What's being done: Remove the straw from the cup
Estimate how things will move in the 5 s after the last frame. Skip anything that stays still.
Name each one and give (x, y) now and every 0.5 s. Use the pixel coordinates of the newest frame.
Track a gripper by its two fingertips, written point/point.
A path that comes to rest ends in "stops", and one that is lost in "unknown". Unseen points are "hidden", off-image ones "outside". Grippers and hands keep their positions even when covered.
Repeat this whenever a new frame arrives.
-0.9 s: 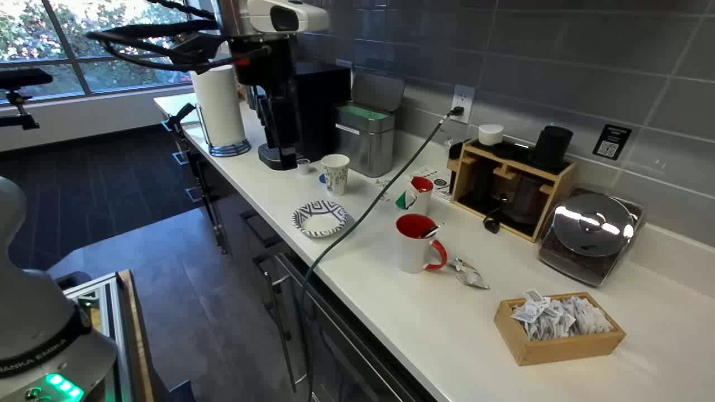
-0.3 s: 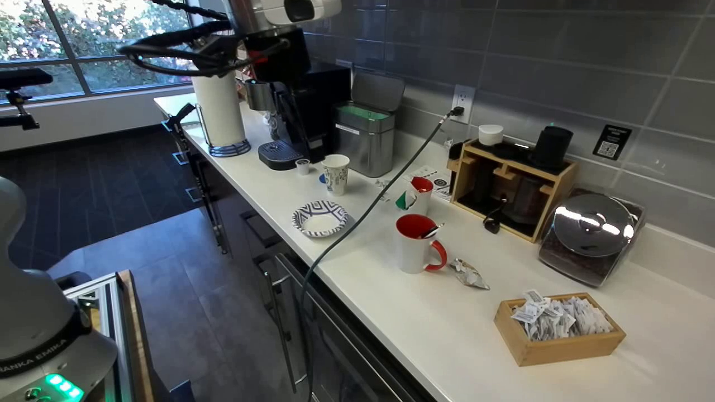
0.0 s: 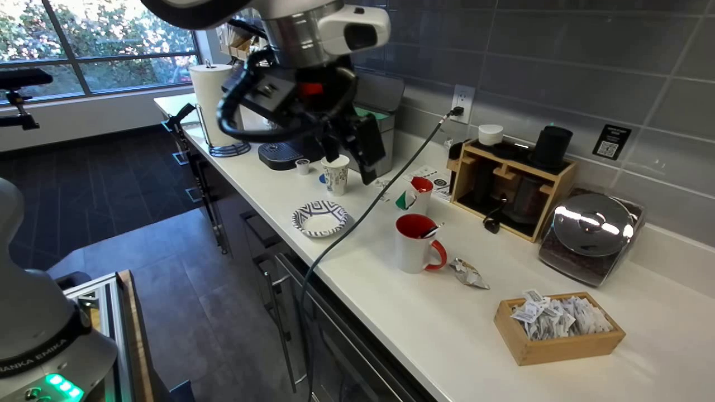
gripper: (368, 180)/(334, 161) (394, 188)/(355, 169) (395, 187)/(356, 169) (431, 201)/(388, 181) (445, 240)/(406, 216) (454, 226)/(415, 203) (457, 228)/(421, 206) (459, 238)/(424, 216) (446, 245)/(421, 228) (451, 238)/(426, 223) (447, 235)/(427, 223)

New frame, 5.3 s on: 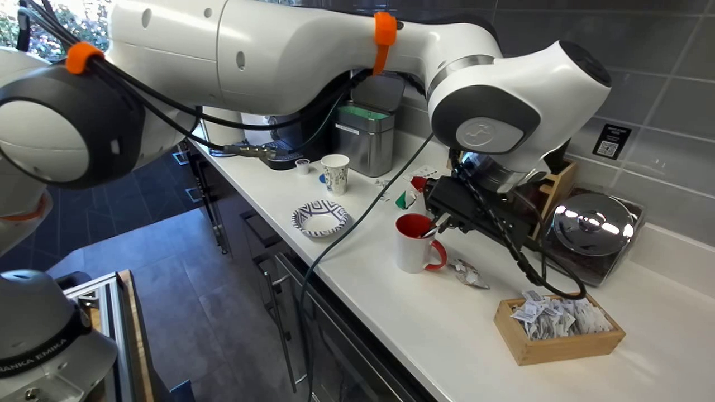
white straw: (422, 238) (428, 227) (428, 181) (401, 136) (383, 126) (357, 117) (337, 125) (336, 131) (334, 130) (339, 137) (340, 162)
gripper: (441, 232)/(431, 226) (442, 223)/(442, 223) (448, 151)/(448, 151) (397, 105)/(397, 105) (395, 103)/(394, 103) (355, 91)/(355, 91) (340, 103)/(340, 103) (339, 110)/(339, 110) (338, 109)/(338, 109) (341, 118)/(341, 118) (348, 119)/(339, 120)

